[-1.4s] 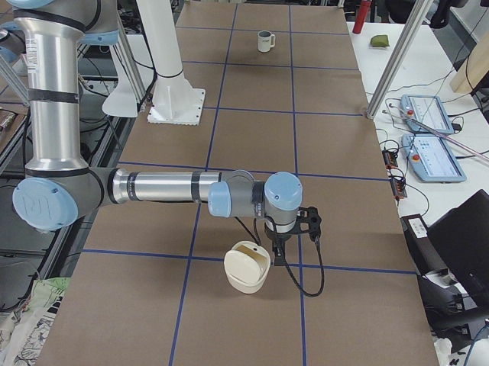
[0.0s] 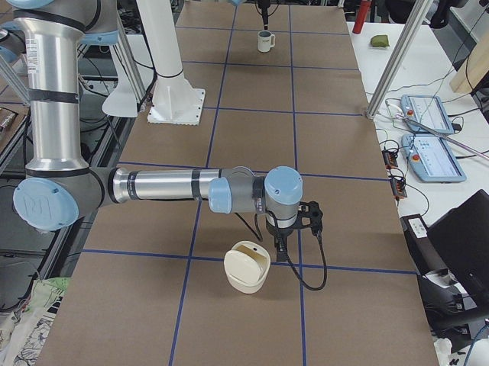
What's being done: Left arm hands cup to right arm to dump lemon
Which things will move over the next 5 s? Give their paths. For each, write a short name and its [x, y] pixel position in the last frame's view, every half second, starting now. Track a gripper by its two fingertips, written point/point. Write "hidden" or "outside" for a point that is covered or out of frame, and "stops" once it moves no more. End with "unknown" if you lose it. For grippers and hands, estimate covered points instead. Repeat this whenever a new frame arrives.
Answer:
white mug: [265, 41] [265, 41] [265, 41] [265, 42] [267, 42] [277, 37] [288, 31] [293, 41] [298, 54] [302, 67] [305, 72]
robot's left gripper: [266, 24]/[267, 31] [266, 34]/[267, 41] [266, 39]/[266, 41] [266, 37]/[267, 40] [268, 36]/[268, 37] [269, 33]/[270, 33] [287, 23]/[287, 23] [299, 28]/[300, 28] [301, 51]/[301, 52] [300, 60]/[300, 60] [303, 63]/[304, 63]
robot's right gripper: [278, 229]/[280, 256] [282, 227]/[285, 254] [283, 225]/[287, 252] [283, 225]/[288, 252] [283, 224]/[288, 252] [284, 226]/[290, 253] [289, 222]/[295, 248] [313, 174]/[322, 195] [315, 124]/[325, 139] [295, 94]/[307, 107] [278, 85]/[290, 97]

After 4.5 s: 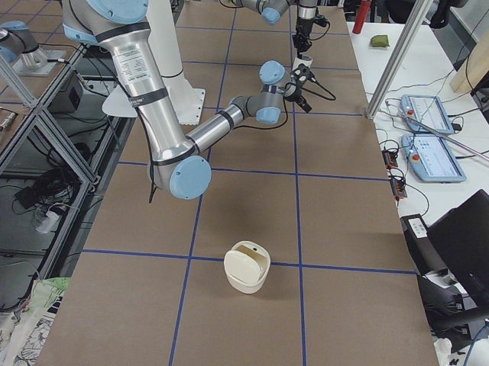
white mug: [302, 66] [305, 71] [298, 76] [292, 79] [289, 81] [285, 82] [286, 85] [288, 88] [290, 92] [293, 107] [286, 132]
robot's left gripper: [300, 59]/[300, 60] [303, 63]/[304, 63] [299, 67]/[299, 67] [290, 74]/[290, 74] [285, 77]/[286, 77] [284, 77]/[284, 78] [282, 77]/[282, 78] [280, 75]/[285, 78] [284, 68]/[292, 75] [292, 64]/[300, 71] [290, 63]/[299, 69]
robot's right gripper: [297, 96]/[309, 109] [279, 86]/[291, 97] [276, 82]/[288, 94] [276, 85]/[289, 95] [276, 85]/[288, 95] [276, 85]/[288, 95] [275, 85]/[287, 95] [274, 85]/[285, 95] [279, 89]/[289, 99] [289, 106]/[299, 116] [281, 135]/[290, 148]

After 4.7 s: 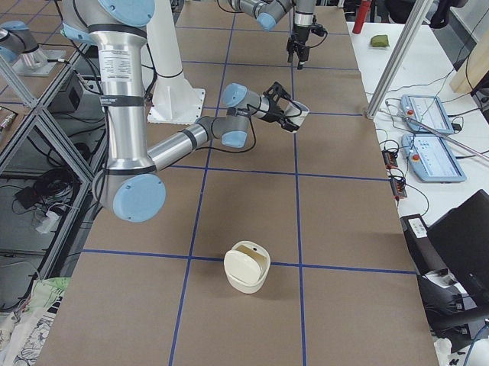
white mug: [295, 116] [278, 146] [264, 182] [257, 198] [252, 208] [247, 219] [247, 223] [248, 225] [249, 224] [249, 222] [249, 219]
robot's left gripper: [291, 64]/[300, 70] [290, 62]/[298, 68] [290, 61]/[298, 67] [290, 61]/[299, 66] [291, 59]/[299, 65] [292, 58]/[301, 63] [294, 56]/[302, 61] [295, 54]/[304, 59] stops
robot's right gripper: [288, 118]/[298, 130] [273, 147]/[281, 162] [258, 177]/[265, 198] [248, 203]/[253, 226] [243, 208]/[244, 231] [243, 205]/[241, 226] [246, 209]/[242, 227] [250, 213]/[243, 226] [255, 215]/[246, 222] [259, 214]/[249, 216] [256, 212]/[245, 210]

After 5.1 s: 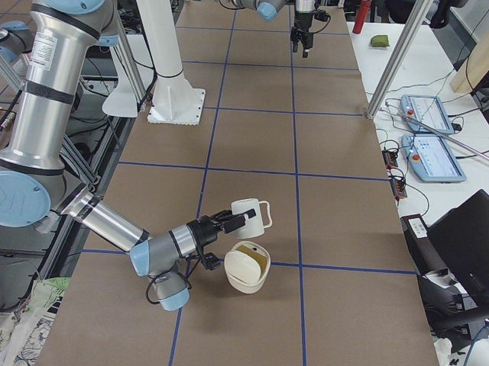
white mug: [249, 218] [249, 217] [248, 216] [248, 215] [248, 215] [249, 215] [249, 214] [250, 213] [255, 209] [269, 190] [294, 160]
robot's right gripper: [256, 211]/[245, 208] [256, 210]/[245, 206] [255, 210]/[243, 203] [255, 211]/[243, 203] [254, 211]/[243, 204] [254, 206]/[246, 208] [251, 201]/[248, 212] [247, 198]/[249, 217] [250, 194]/[254, 216] [265, 175]/[270, 199] [287, 145]/[293, 169]

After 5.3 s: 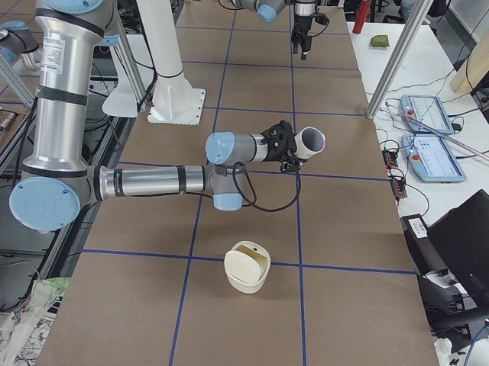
white mug: [309, 143] [317, 135] [323, 127] [313, 110] [304, 93] [300, 87] [297, 83] stops
robot's left gripper: [296, 55]/[304, 60] [297, 54]/[304, 60] [296, 55]/[303, 61] [296, 56]/[302, 62] [295, 56]/[301, 61] [293, 56]/[298, 60] [295, 59]/[300, 62] [296, 64]/[301, 67] [296, 70]/[300, 72] [296, 72]/[299, 74] [295, 74]/[297, 75]
robot's right gripper: [301, 137]/[307, 160] [317, 137]/[326, 155] [318, 128]/[327, 138] [309, 109]/[317, 116] [299, 95]/[306, 100] [294, 91]/[301, 96] [292, 87]/[299, 92] stops

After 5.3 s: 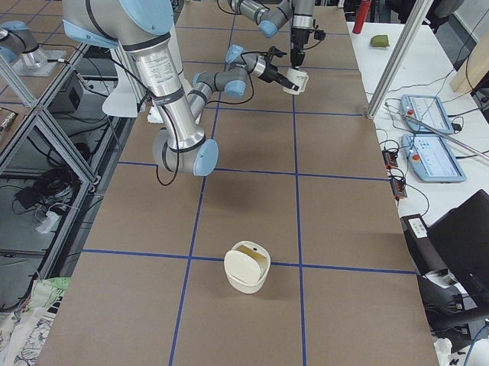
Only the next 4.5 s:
white mug: [296, 82] [296, 81] [296, 81] [305, 75] [317, 67] [326, 58] [329, 42] hidden hidden hidden
robot's left gripper: [294, 75]/[296, 76] [294, 76]/[295, 76] [294, 76]/[295, 76] [297, 73]/[298, 73] [310, 63]/[310, 63] [327, 53]/[327, 53] [336, 35]/[337, 36] [321, 24]/[321, 24] [296, 23]/[296, 23] [281, 27]/[281, 27]
robot's right gripper: [291, 85]/[298, 89] [291, 84]/[298, 89] [291, 84]/[298, 90] [290, 85]/[298, 90] [290, 84]/[298, 89] [291, 81]/[299, 87] [303, 77]/[313, 87] [314, 77]/[323, 93] [314, 85]/[319, 104] [299, 108]/[306, 127]

